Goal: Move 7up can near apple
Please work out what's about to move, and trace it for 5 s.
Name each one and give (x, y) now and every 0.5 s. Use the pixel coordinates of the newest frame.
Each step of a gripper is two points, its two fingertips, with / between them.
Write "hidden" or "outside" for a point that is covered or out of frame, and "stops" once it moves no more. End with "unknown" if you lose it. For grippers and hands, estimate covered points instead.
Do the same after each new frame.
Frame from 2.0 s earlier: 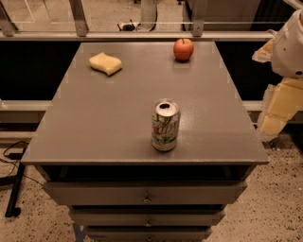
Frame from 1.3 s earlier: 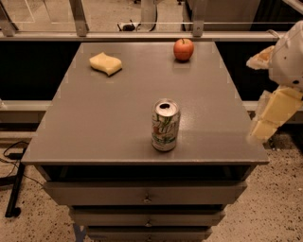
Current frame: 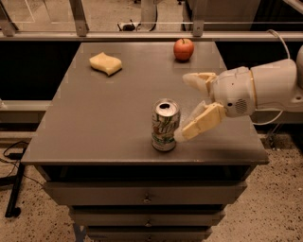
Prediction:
7up can: (165, 125) (165, 125) (165, 125) (165, 125) (165, 122) (168, 117) (181, 108) (197, 98) (202, 86) (198, 59) (194, 33)
robot gripper: (177, 137)/(185, 78) (159, 145)/(167, 83) (151, 153)/(159, 90) (159, 147)/(168, 95) (160, 135)/(167, 102) (165, 125)/(170, 104) (178, 117)/(182, 95) (192, 107)/(196, 87) (198, 95)/(202, 75) (194, 68)/(198, 48) (189, 43)/(194, 24)

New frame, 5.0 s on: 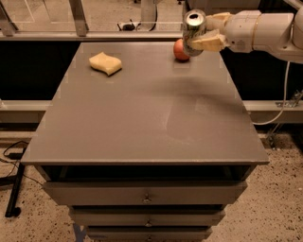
7up can: (194, 33) (202, 28) (202, 28) (202, 29) (206, 29) (207, 31) (208, 34) (212, 38) (214, 47) stops
robot gripper: (189, 43)/(194, 24) (196, 38)/(200, 20) (195, 36)/(200, 20) (195, 35)/(200, 21) (199, 35)/(205, 22) (200, 36)/(205, 23) (201, 38)/(206, 26) (203, 43)/(217, 28) (200, 54)/(237, 28) (209, 56)/(246, 27) (218, 59)/(254, 26)

